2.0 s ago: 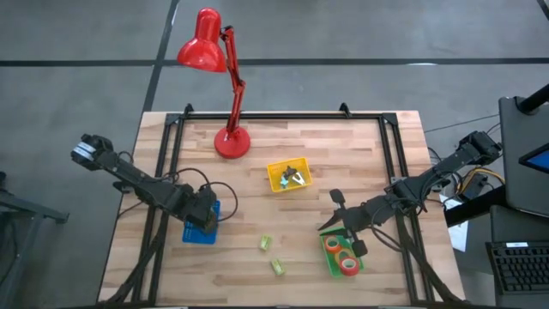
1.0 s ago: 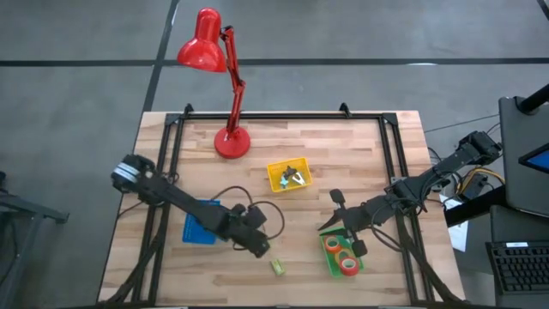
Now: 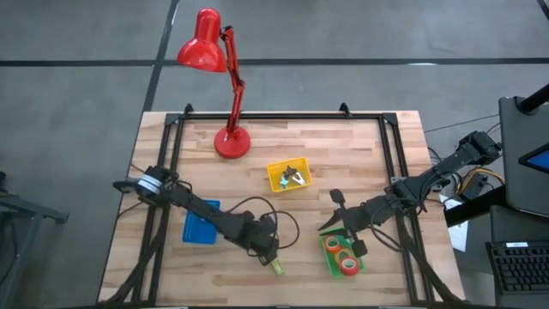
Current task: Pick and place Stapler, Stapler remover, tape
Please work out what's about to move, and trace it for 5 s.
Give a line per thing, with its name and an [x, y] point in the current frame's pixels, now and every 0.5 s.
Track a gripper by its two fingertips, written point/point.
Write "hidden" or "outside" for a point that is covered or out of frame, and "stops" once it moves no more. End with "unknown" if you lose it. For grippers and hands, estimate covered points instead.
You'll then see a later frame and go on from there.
robot's left gripper: [264, 236]/[269, 247] [259, 237]/[263, 246] [260, 240]/[261, 242] [238, 228]/[239, 230] [209, 211]/[210, 213] [202, 214]/[204, 217] [203, 210]/[208, 216] [230, 208]/[235, 219] [277, 239]/[274, 252] [283, 258]/[278, 270] [283, 261]/[277, 272]

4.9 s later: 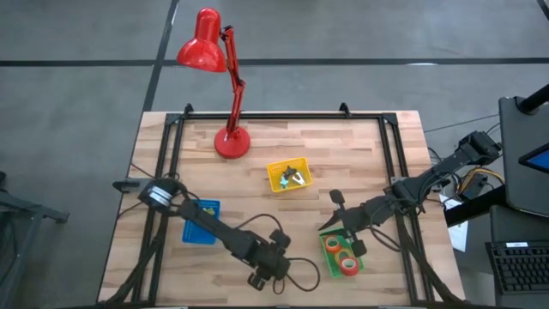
robot's left gripper: [284, 261]/[277, 272] [283, 262]/[278, 271] [279, 259]/[277, 261] [264, 230]/[264, 232] [237, 217]/[237, 220] [209, 218]/[210, 221] [210, 217]/[213, 226] [242, 205]/[242, 206] [234, 193]/[234, 194] [218, 189]/[218, 189] [208, 187]/[207, 188]
robot's right gripper: [320, 234]/[319, 231] [320, 234]/[319, 231] [320, 234]/[318, 231] [320, 234]/[319, 231] [320, 234]/[319, 231] [320, 234]/[319, 231] [319, 234]/[318, 231] [315, 226]/[314, 226] [329, 206]/[329, 206] [344, 198]/[344, 198] [346, 203]/[346, 203]

